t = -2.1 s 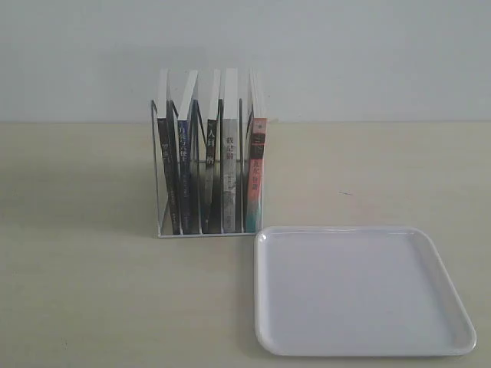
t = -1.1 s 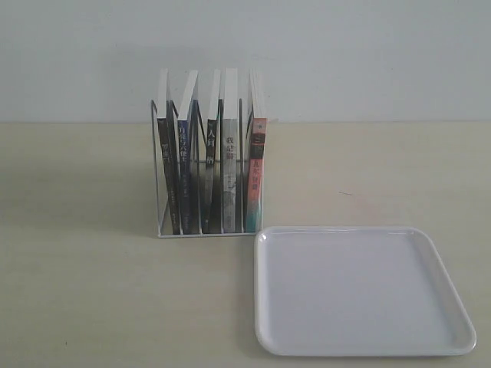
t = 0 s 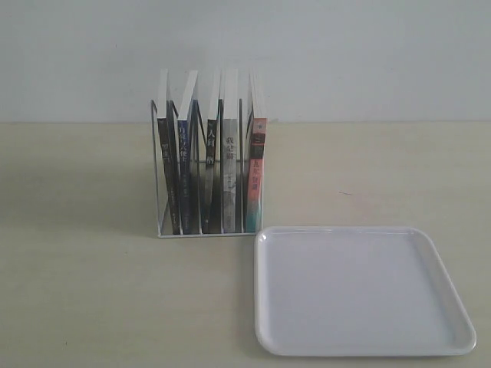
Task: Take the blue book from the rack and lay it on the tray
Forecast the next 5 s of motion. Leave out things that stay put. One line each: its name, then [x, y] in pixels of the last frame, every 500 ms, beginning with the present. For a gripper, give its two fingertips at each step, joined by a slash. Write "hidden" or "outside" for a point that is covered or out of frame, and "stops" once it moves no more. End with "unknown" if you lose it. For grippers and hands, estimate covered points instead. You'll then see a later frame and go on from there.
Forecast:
grey-white book: [230, 151] [230, 151] [230, 151] [230, 151] [230, 151] [230, 151] [230, 151] [230, 151] [231, 148] [233, 145] [235, 142]
robot's right gripper: outside outside outside [281, 101]/[281, 101] [204, 88]/[230, 85] [206, 95]/[231, 94] [216, 93]/[240, 93] [213, 108]/[236, 107] [212, 110]/[235, 110] [215, 119]/[234, 119] [218, 97]/[234, 97]

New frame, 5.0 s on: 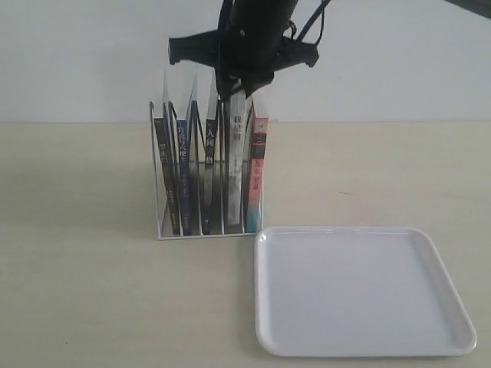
grey-white book: [235, 142] [238, 105] [239, 105] [238, 109] [236, 128] [234, 148] stops
robot's right gripper: [218, 97]/[234, 97] [220, 43]/[238, 43] [221, 42]/[239, 43] [222, 42]/[239, 42] [221, 76]/[237, 75] [214, 90]/[240, 88] [179, 40]/[210, 44] [173, 51]/[204, 53] [179, 85]/[209, 85] [185, 83]/[214, 84] [188, 83]/[212, 84]

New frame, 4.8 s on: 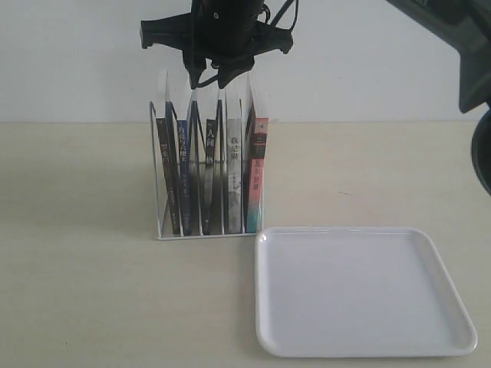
black book with white title: [212, 152] [212, 152] [211, 152] [211, 147] [211, 134] [212, 121] [215, 107] [216, 120] [215, 144] [216, 153] [216, 153]
robot's right gripper: [185, 83]/[214, 84] [189, 84]/[212, 84] [187, 97]/[214, 97] [187, 99]/[214, 99] [193, 118]/[204, 119] [204, 32]/[214, 33] [205, 38]/[215, 39] [202, 49]/[212, 50] [202, 101]/[211, 101] [189, 83]/[216, 84] [167, 66]/[197, 71]

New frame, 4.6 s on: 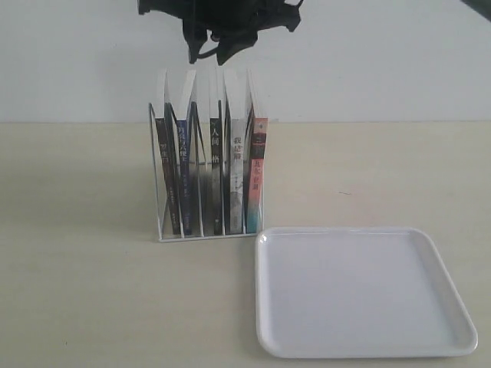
blue book: [187, 152] [187, 152] [187, 152] [191, 152] [194, 140] [202, 73] hidden hidden hidden hidden hidden
robot's right gripper: [185, 59]/[214, 61] [167, 78]/[196, 82] [163, 103]/[191, 107] [167, 125]/[187, 128] [183, 102]/[193, 103] [196, 3]/[208, 5] [197, 4]/[209, 6] outside outside outside [396, 128]/[408, 122]

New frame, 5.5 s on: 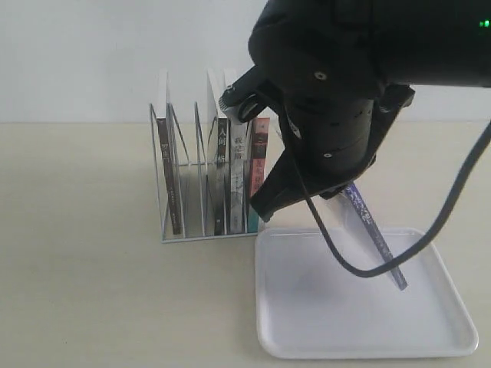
blue book: [351, 206] [380, 235] [393, 262] [377, 285] [366, 293] stops
white tray: [360, 291] [363, 294] [368, 298] stops
robot's right gripper: [323, 190]/[332, 182] [353, 225]/[362, 216] [368, 273]/[378, 264] [332, 309]/[374, 285] [329, 193]/[329, 193] outside outside outside stops

